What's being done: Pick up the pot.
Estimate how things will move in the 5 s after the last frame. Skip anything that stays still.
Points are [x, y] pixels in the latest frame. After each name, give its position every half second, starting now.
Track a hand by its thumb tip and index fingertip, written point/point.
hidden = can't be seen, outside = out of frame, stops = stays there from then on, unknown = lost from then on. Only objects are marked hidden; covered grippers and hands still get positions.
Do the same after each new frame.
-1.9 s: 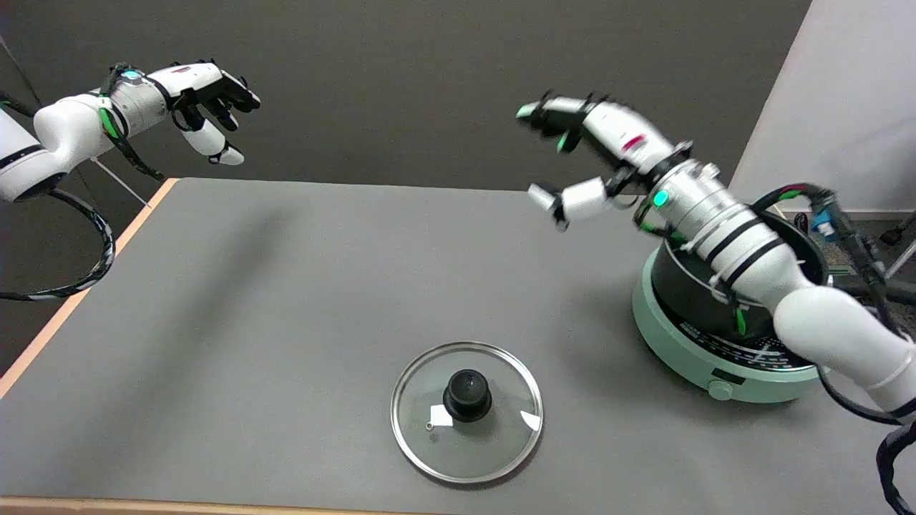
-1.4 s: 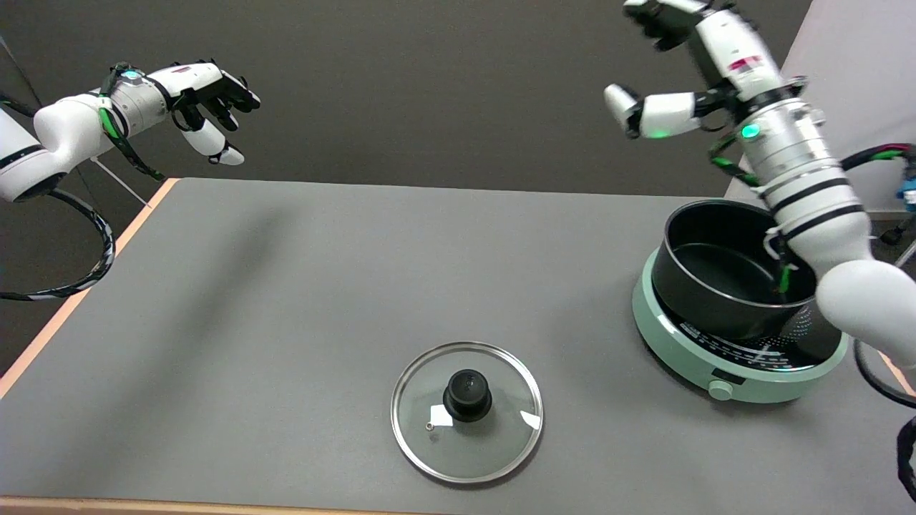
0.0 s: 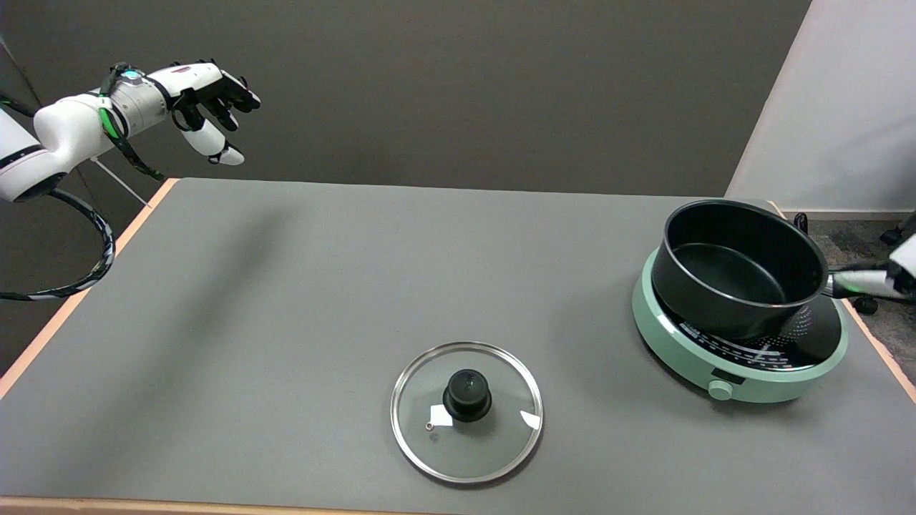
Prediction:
right robot hand: [832, 282]/[915, 217] [859, 315]/[915, 234] [887, 348]/[915, 250] [863, 348]/[915, 220] [846, 355]/[915, 197] [834, 359]/[901, 182] [825, 361]/[884, 191] [825, 361]/[885, 194] [826, 362]/[887, 197] [820, 348]/[869, 203] [814, 333]/[850, 209]

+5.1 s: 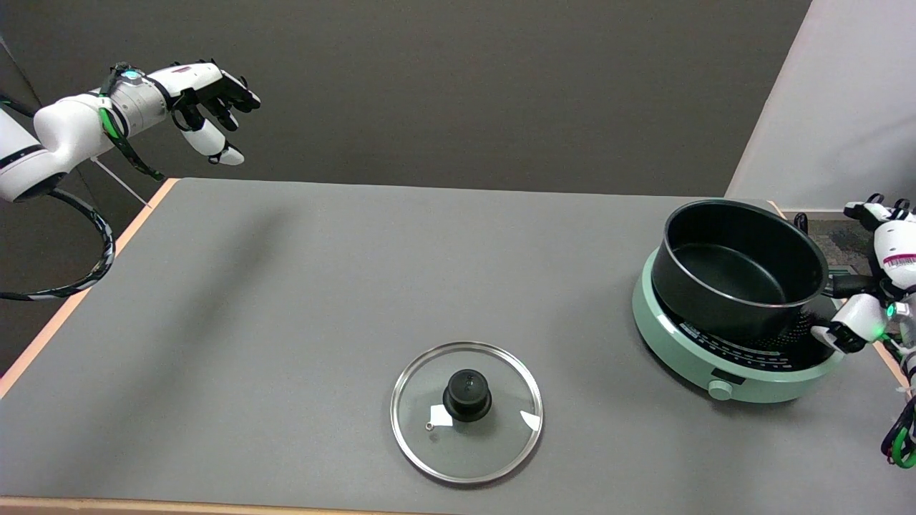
right robot hand: [813, 330]/[846, 210] [819, 338]/[846, 235] [822, 343]/[844, 237] [821, 335]/[851, 270] [822, 335]/[855, 273] [816, 331]/[855, 274] [811, 332]/[850, 278] [810, 327]/[842, 272] [808, 317]/[839, 270] [804, 306]/[837, 270] [800, 311]/[829, 267]

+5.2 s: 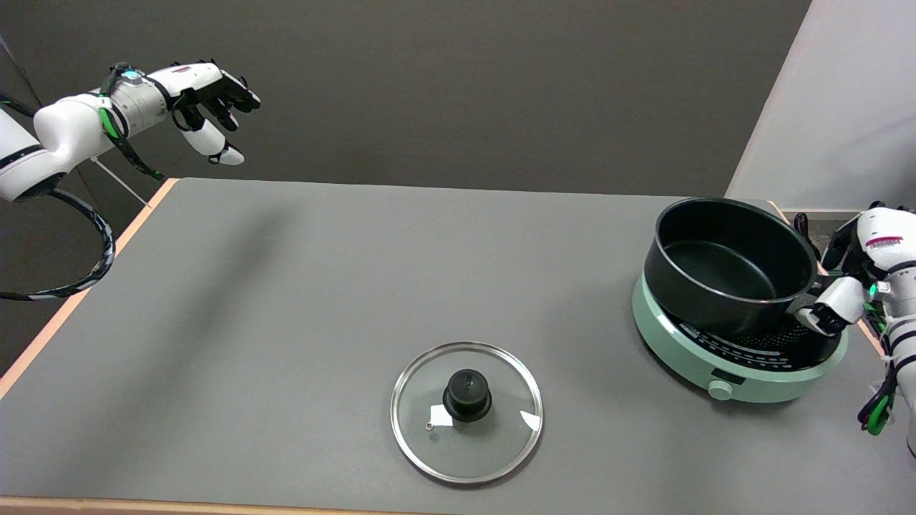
black saucepan: [737, 267] [737, 267] [737, 267] [736, 267] [735, 267] [734, 266] [738, 257] [746, 245] [748, 235] [729, 207] [688, 175]
right robot hand: [799, 313]/[824, 266] [798, 321]/[822, 273] [804, 341]/[831, 277] [806, 345]/[835, 281] [808, 347]/[837, 286] [809, 346]/[839, 287] [812, 342]/[845, 281] [823, 304]/[850, 277] [826, 290]/[853, 269] [808, 262]/[830, 244] [767, 224]/[789, 206]

